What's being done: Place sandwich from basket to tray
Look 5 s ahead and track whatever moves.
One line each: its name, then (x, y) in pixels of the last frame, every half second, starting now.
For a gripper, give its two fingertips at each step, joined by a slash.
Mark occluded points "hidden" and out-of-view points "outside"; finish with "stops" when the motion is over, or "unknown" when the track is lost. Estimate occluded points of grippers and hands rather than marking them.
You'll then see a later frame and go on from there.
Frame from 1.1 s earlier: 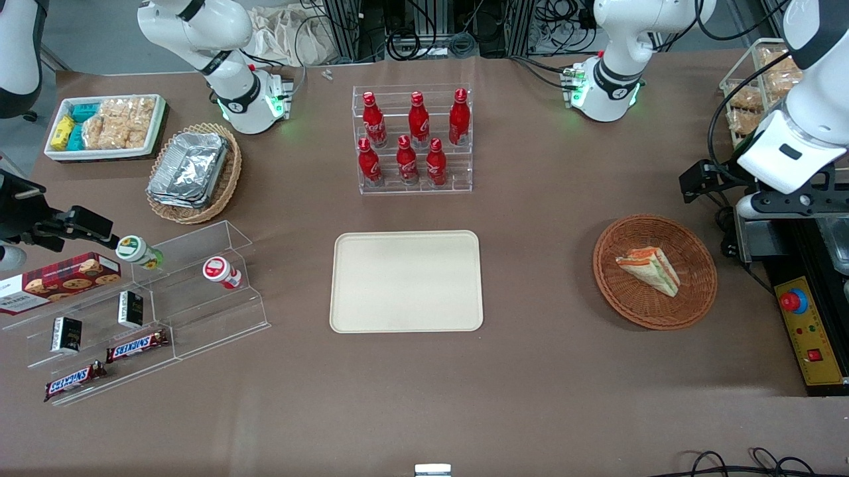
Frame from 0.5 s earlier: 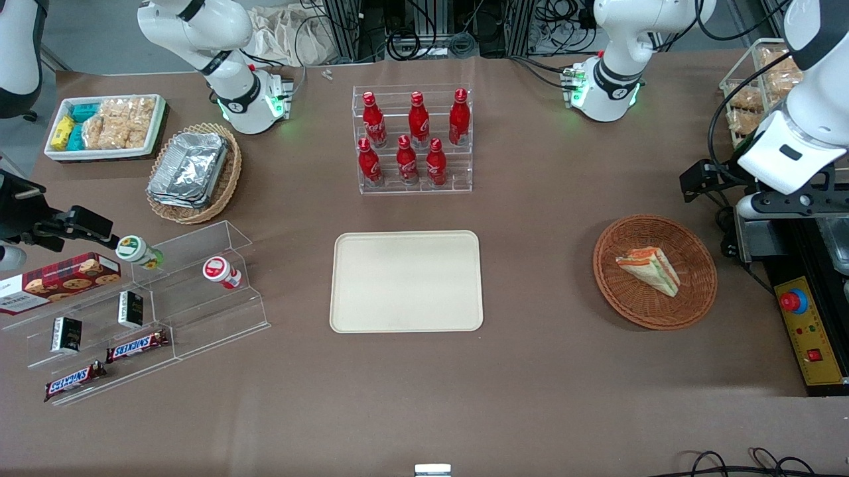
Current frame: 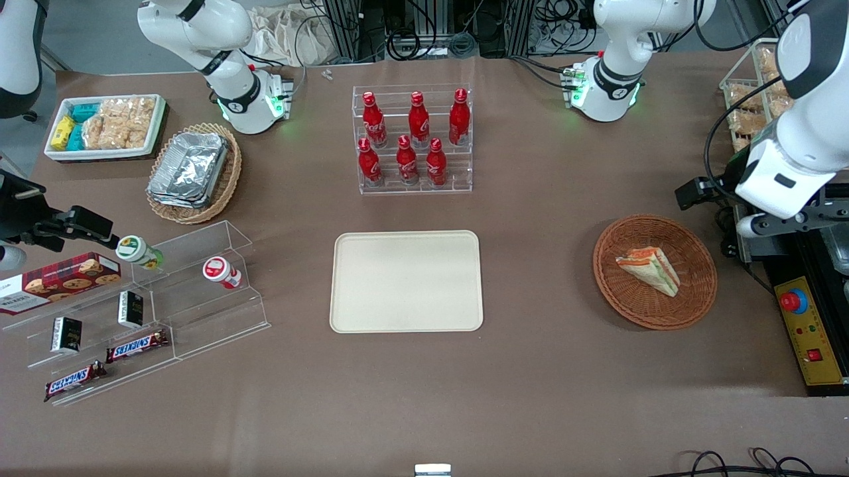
wrapped triangular sandwich: (649, 269) (649, 269) (649, 269) (649, 269) (649, 269) (648, 257) (646, 238) (645, 219) (554, 223) (480, 238) (461, 268)
gripper: (682, 208)/(733, 199) (680, 221)/(724, 200) (667, 251)/(700, 225) (666, 270)/(692, 243) (647, 272)/(669, 245) (640, 275)/(658, 253) (650, 267)/(658, 258) (648, 215)/(656, 210) (531, 199)/(540, 197) (461, 216)/(468, 216) (453, 250)/(460, 251)

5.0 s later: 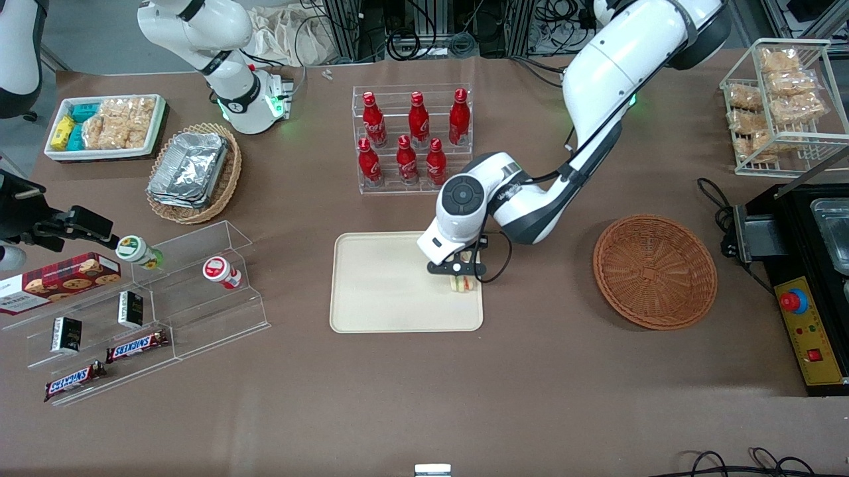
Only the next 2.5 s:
gripper: (453, 251)/(459, 251) (455, 260)/(467, 260) (443, 259)/(478, 260) (471, 257)/(512, 256) (538, 245)/(586, 245) (614, 212)/(666, 214)

